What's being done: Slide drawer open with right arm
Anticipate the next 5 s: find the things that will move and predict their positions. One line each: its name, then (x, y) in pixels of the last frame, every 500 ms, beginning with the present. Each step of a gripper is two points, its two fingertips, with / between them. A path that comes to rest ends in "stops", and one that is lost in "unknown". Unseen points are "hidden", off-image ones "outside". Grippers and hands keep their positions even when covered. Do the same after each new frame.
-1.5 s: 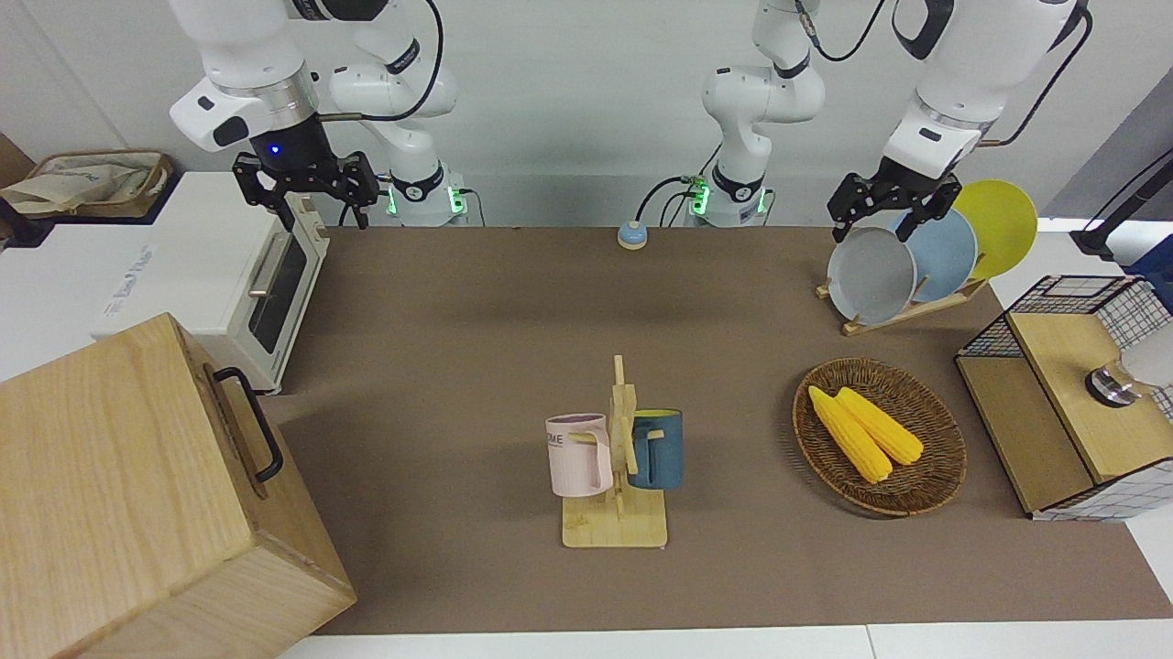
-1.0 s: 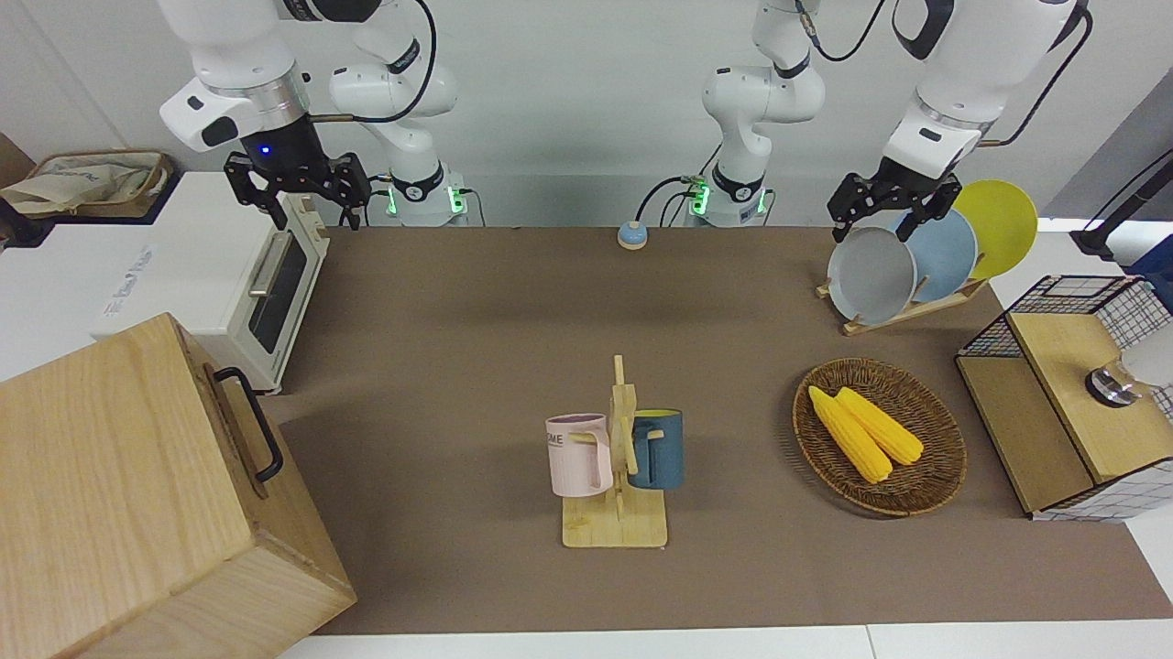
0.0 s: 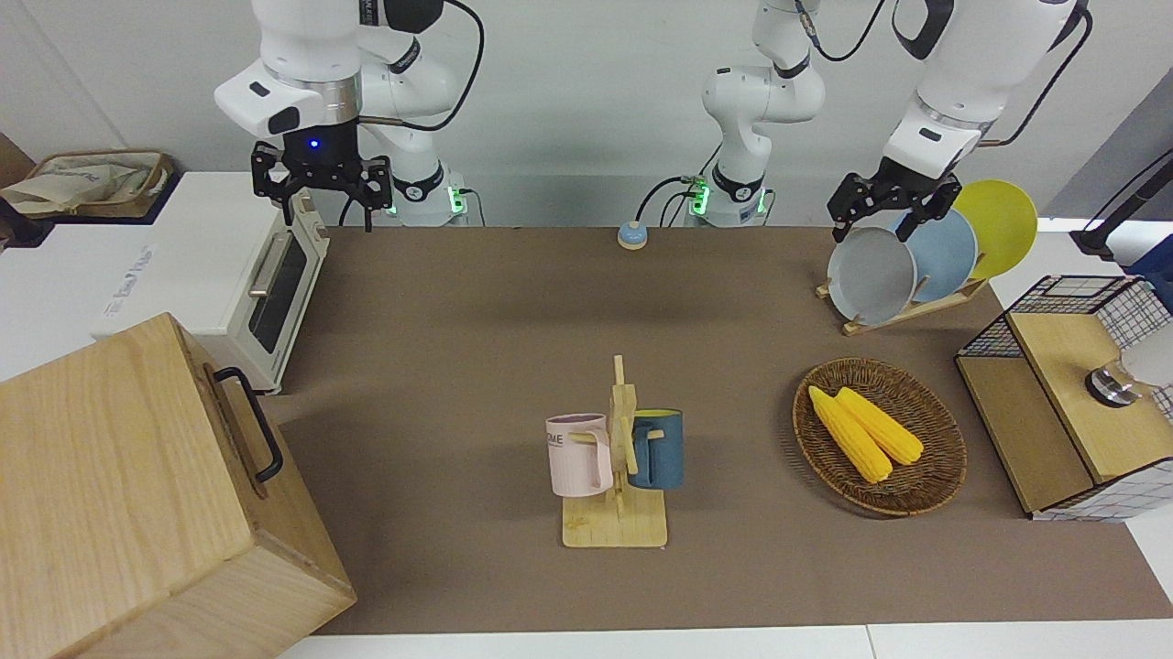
wooden drawer with black handle: (139, 491) (139, 491) (139, 491) (139, 491) (139, 491) (139, 491) (139, 491) (139, 491) (139, 491) (149, 486) (177, 471)
left gripper: (290, 225)/(368, 231) (293, 253)/(363, 266) (296, 281)/(358, 301) (297, 310)/(351, 336) (288, 339)/(336, 367) (269, 367)/(319, 395) (242, 390)/(292, 417) (225, 405)/(269, 427) (233, 414)/(257, 428) (254, 414)/(263, 422) (285, 399)/(294, 407)

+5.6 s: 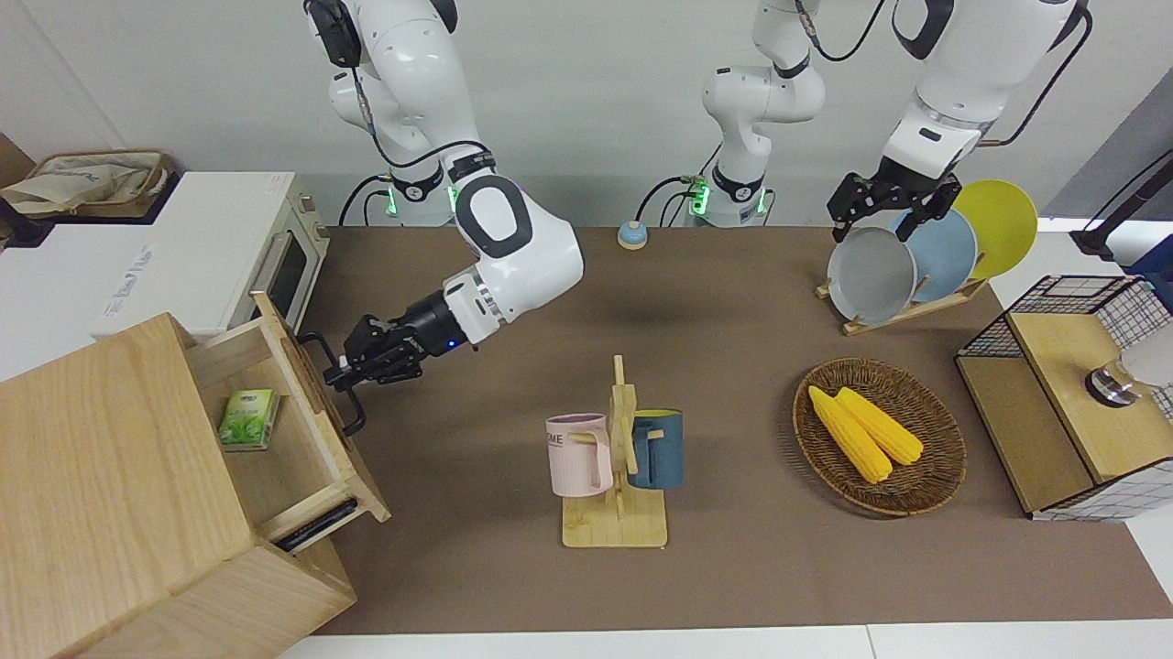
wooden drawer with black handle: (220, 450) (257, 431) (290, 414) (307, 405) (324, 397) (337, 390) stops
small green box: (247, 419) (285, 401) (321, 383) (339, 373) (357, 364) (372, 357) stops
left gripper: (326, 377)/(335, 384) (363, 358)/(372, 365) (398, 342)/(407, 350) (416, 332)/(425, 340) (434, 321)/(444, 330) (447, 311)/(459, 323) (438, 300)/(464, 325) (425, 286)/(464, 321) (398, 260)/(450, 286) (370, 233)/(436, 251) (345, 214)/(419, 224)

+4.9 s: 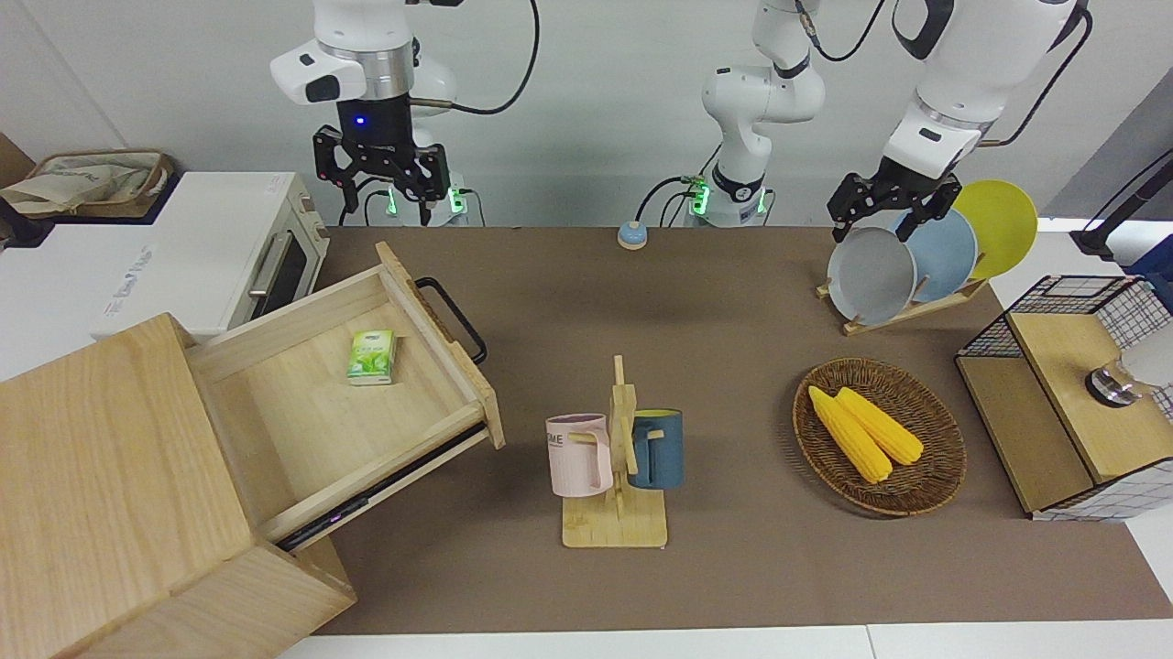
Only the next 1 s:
left gripper: (350, 214)/(425, 225) (333, 212)/(403, 222) (315, 210)/(381, 220)

